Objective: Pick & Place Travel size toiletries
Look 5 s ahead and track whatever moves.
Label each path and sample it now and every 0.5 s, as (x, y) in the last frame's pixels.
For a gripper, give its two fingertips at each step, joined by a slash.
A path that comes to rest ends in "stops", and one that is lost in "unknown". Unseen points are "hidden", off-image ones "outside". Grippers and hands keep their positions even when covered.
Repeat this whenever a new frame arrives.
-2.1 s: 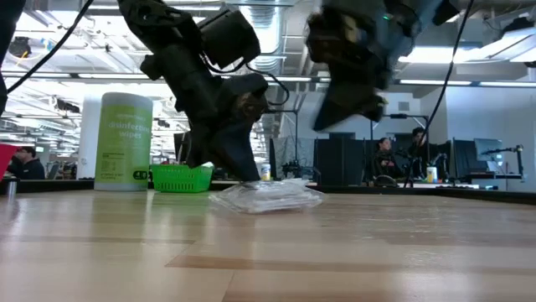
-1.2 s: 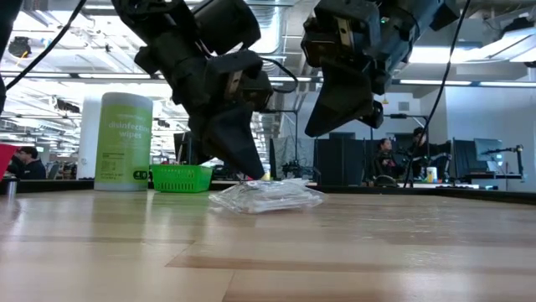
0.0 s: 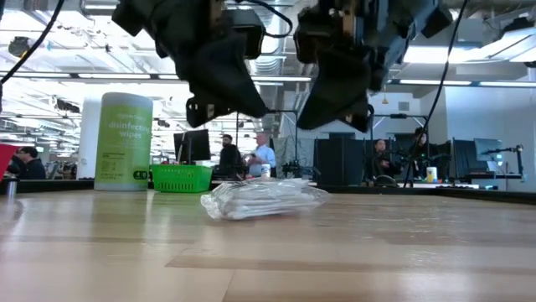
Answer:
clear plastic bag of cotton swabs: (264, 200) (264, 200) (264, 200) (261, 199) (258, 199) (258, 199) (257, 199) (264, 189) (268, 185) (268, 184) (274, 185)
robot's left gripper: (261, 117)/(261, 116) (208, 154)/(209, 153) (202, 171)/(216, 154) (201, 174)/(220, 153) (192, 180)/(212, 159) (183, 181)/(204, 159) (179, 183)/(203, 161) (184, 184)/(208, 159) (211, 174)/(234, 145) (226, 169)/(247, 141) (232, 193)/(255, 161)
robot's right gripper: (300, 127)/(300, 127) (280, 163)/(280, 163) (285, 181)/(285, 181) (298, 198)/(298, 198) (290, 178)/(290, 178) (282, 173)/(282, 173) (285, 195)/(285, 195) (294, 214)/(294, 214) (294, 214)/(294, 214) (291, 213)/(291, 213) (290, 212)/(290, 212)

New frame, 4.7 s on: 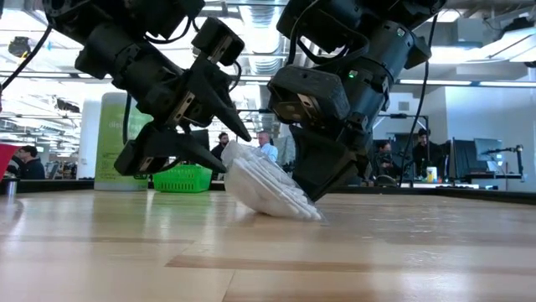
clear plastic bag of cotton swabs: (268, 183) (278, 186) (276, 185) (255, 184) (224, 133) (217, 138) (220, 128) (215, 125) (209, 111) (218, 92) (227, 73)
robot's left gripper: (225, 169)/(247, 141) (237, 196)/(260, 162) (247, 184)/(254, 174) (225, 166)/(226, 165) (198, 116)/(199, 115) (193, 122)/(194, 121) (202, 112)/(203, 112) (204, 113)/(204, 113) (181, 112)/(181, 112) (195, 100)/(195, 100) (208, 74)/(209, 73)
robot's right gripper: (291, 213)/(291, 213) (290, 212)/(290, 212) (289, 211)/(289, 211) (292, 182)/(295, 185) (292, 69)/(290, 85) (311, 62)/(304, 67) (311, 72)/(307, 74) (303, 49)/(303, 49) (301, 60)/(301, 60) (305, 58)/(304, 58) (317, 28)/(317, 28)

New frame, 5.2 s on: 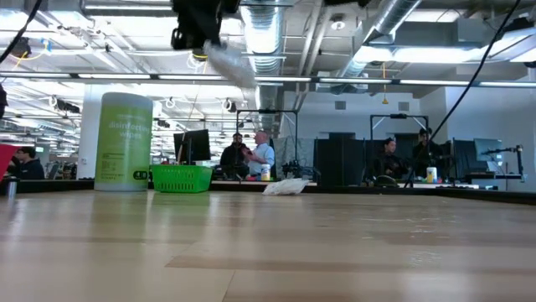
clear plastic bag of cotton swabs: (230, 65) (261, 45) (292, 25) (322, 4) (323, 0) (323, 0) (323, 1) (323, 3) hidden hidden hidden
robot's left gripper: (216, 55)/(217, 54) (257, 10)/(258, 9) (282, 6)/(282, 5) outside outside outside outside outside outside outside outside
robot's right gripper: (324, 6)/(324, 7) outside outside outside outside outside outside outside outside outside outside

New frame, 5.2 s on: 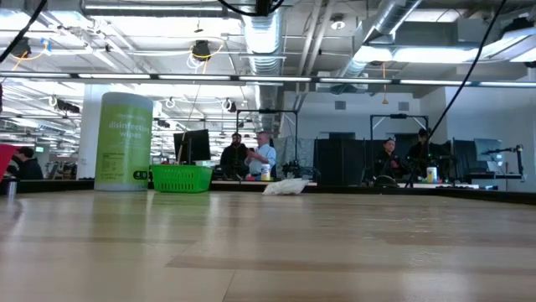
clear plastic bag of cotton swabs: hidden hidden hidden hidden (325, 4) (272, 1) (246, 0) (247, 0) (248, 0) hidden hidden

